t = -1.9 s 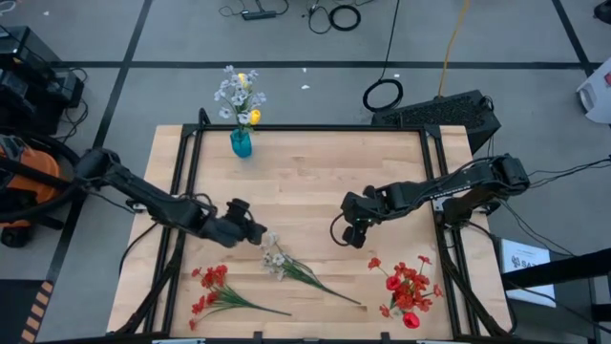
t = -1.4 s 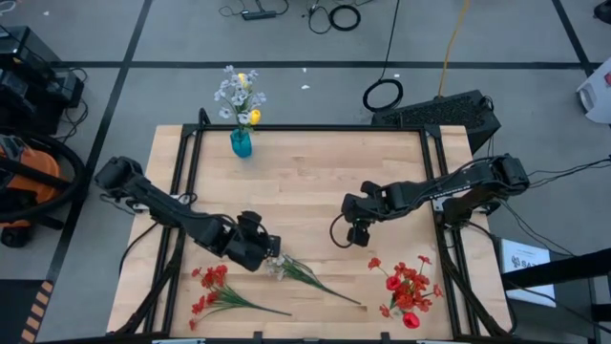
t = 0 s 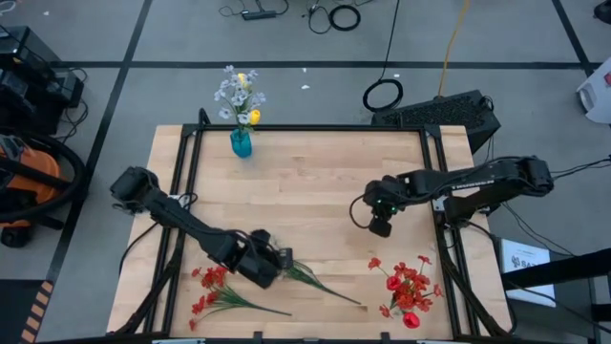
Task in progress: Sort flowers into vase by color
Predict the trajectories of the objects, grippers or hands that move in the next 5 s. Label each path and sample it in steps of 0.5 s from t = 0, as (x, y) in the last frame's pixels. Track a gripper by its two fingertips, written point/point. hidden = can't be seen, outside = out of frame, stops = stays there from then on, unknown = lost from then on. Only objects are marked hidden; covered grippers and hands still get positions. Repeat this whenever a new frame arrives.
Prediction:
white flower bunch: (296, 270) (295, 265) (293, 243) (298, 239) (298, 239) (298, 239) (299, 240) (301, 242) (296, 229) (281, 192) (266, 155)
robot's left gripper: (283, 262)/(284, 262) (285, 280)/(285, 280) (280, 232)/(281, 232) (283, 247)/(284, 247) (279, 253)/(287, 253) (285, 262)/(292, 263) (285, 256)/(292, 258) (284, 255)/(285, 256) (294, 238)/(294, 239) (287, 211)/(287, 211) (277, 167)/(277, 168)
robot's right gripper: (372, 213)/(372, 213) (371, 215)/(371, 215) (366, 215)/(366, 215) (365, 214)/(365, 214) (366, 216)/(366, 216) (366, 216)/(366, 216) (365, 216)/(365, 216) (362, 215)/(362, 215) (360, 214)/(360, 214) (352, 213)/(352, 213) (346, 202)/(346, 202)

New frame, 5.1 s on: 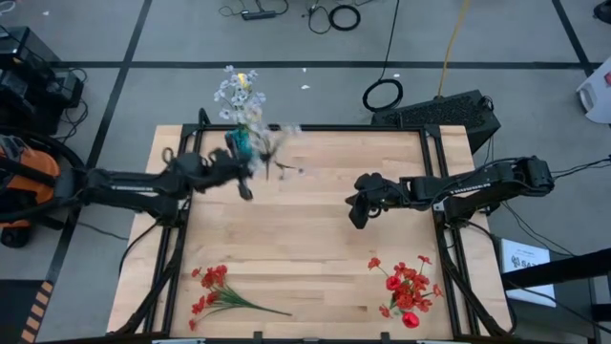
white flower bunch: (264, 147) (228, 109) (209, 87) (207, 81) (216, 84) (226, 91) (227, 98) (228, 104) (230, 110) (234, 114) (237, 113)
robot's left gripper: (270, 156)/(270, 156) (233, 119)/(233, 120) (220, 106)/(221, 106) (221, 105)/(221, 105) (228, 105)/(228, 105) (234, 115)/(234, 115) (236, 125)/(237, 126) (238, 131)/(239, 132) (239, 132)/(241, 134) stops

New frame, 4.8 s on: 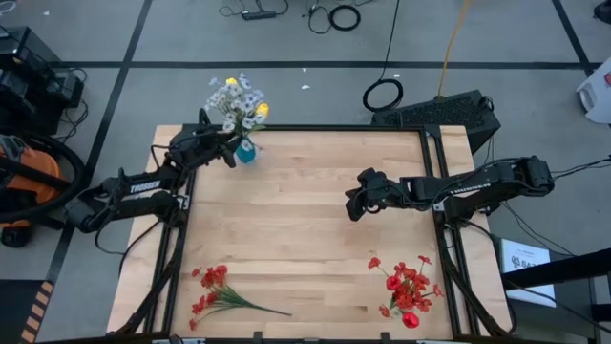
red flower bunch: (225, 296) (225, 296) (225, 296) (225, 296) (225, 296) (225, 296) (225, 296) (225, 296) (229, 283) (243, 252) (240, 228)
robot's left gripper: (238, 132)/(244, 138) (234, 143)/(240, 147) (244, 168)/(248, 173) (248, 178)/(254, 184) (256, 214)/(266, 216) (243, 283)/(254, 281) (237, 307)/(249, 306) (234, 305)/(246, 306) (230, 299)/(240, 303) (237, 259)/(244, 267) (239, 249)/(250, 249)

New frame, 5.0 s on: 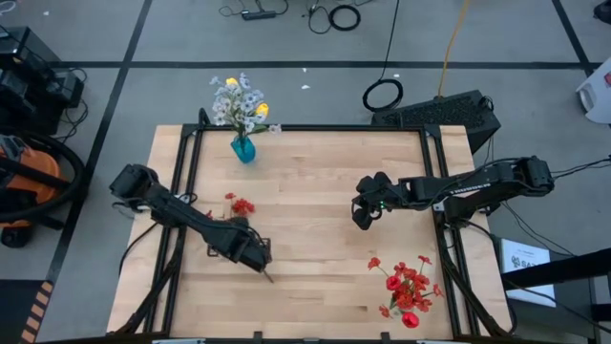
red flower bunch: (240, 228) (240, 228) (258, 220) (282, 209) (311, 195) (329, 168) (333, 151) (333, 150) (336, 158) (339, 165) (343, 166)
robot's left gripper: (239, 249)/(250, 249) (240, 252)/(251, 249) (242, 249)/(252, 245) (268, 236)/(268, 236) (307, 211)/(307, 211) (323, 182)/(323, 182) (324, 168)/(324, 168) (327, 174)/(327, 174) (330, 182)/(330, 182) (334, 188)/(334, 188) (334, 189)/(334, 189)
robot's right gripper: (353, 200)/(353, 200) (353, 200)/(353, 200) (353, 200)/(353, 200) (353, 200)/(353, 200) (353, 205)/(353, 205) (343, 212)/(343, 212) (330, 186)/(330, 186) (340, 172)/(340, 171) (335, 180)/(337, 173) (334, 188)/(335, 180) (335, 192)/(335, 184)

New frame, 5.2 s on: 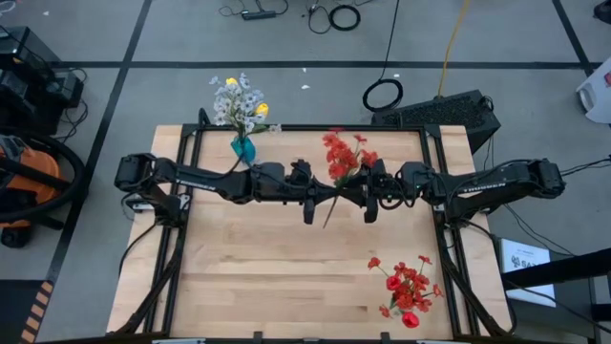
red flower bunch: (346, 167) (353, 168) (381, 170) (409, 172) (437, 174) (447, 178) (439, 178) (406, 205) (430, 214) (468, 233) (472, 286)
robot's left gripper: (339, 191)/(339, 191) (346, 191)/(346, 192) (345, 199)/(345, 207) (342, 197)/(342, 205) (340, 201)/(343, 212) (342, 224)/(342, 234) (337, 228)/(335, 238) (335, 237)/(332, 247) (333, 243)/(329, 252) (334, 240)/(331, 249) (335, 237)/(332, 247)
robot's right gripper: (335, 190)/(335, 184) (337, 186)/(337, 186) (346, 181)/(346, 181) (386, 180)/(386, 180) (429, 195)/(429, 195) (438, 204)/(438, 204) (428, 204)/(428, 204) (384, 219)/(384, 219) (409, 226)/(409, 226) (454, 261)/(454, 261) (455, 312)/(455, 312)

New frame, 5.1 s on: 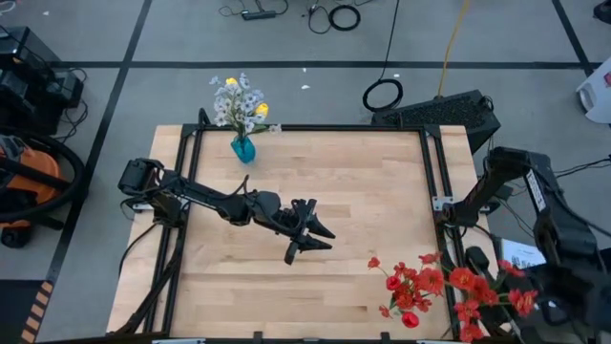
red flower bunch: (473, 296) (460, 283) (448, 270) (440, 273) (436, 286) (432, 291) (427, 294) (423, 296) (421, 293) (421, 294) (423, 299)
robot's right gripper: (454, 315)/(454, 315) (446, 300)/(446, 300) (439, 273)/(439, 273) (429, 281)/(429, 281) (425, 293)/(425, 293) (418, 303)/(418, 303) (418, 306)/(418, 306) (415, 304)/(415, 304) (416, 306)/(413, 301) (415, 305)/(409, 294) (424, 313)/(418, 303)

